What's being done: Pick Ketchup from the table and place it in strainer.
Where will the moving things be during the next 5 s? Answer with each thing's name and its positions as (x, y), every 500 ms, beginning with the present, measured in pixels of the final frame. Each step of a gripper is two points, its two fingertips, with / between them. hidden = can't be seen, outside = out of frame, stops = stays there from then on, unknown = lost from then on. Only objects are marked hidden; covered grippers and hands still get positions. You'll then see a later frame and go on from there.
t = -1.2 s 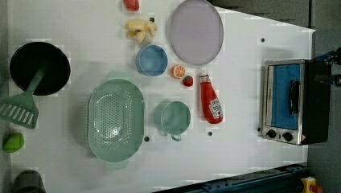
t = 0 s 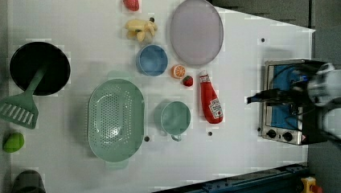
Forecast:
red ketchup bottle: (210, 100) (210, 100) (210, 100) (210, 101) (218, 101) (238, 103) (267, 85) (223, 99) (169, 110) (123, 121) (116, 126)
black robot gripper: (247, 100)/(250, 100) (229, 100)/(233, 101) (216, 102)/(220, 103) (203, 107)/(209, 107) (211, 109)/(216, 108) (230, 110)/(235, 110) (255, 95)/(259, 96) (212, 110)/(217, 111) (157, 121)/(162, 121) (114, 129)/(120, 130) (137, 111)/(142, 112)

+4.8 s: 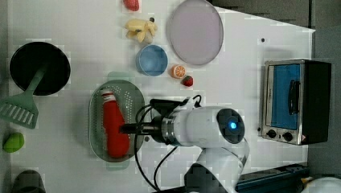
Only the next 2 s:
black robot gripper: (119, 128)/(124, 129) (164, 84)/(169, 86) (253, 68)/(257, 66) (303, 74)/(307, 72) (327, 78)/(330, 76)

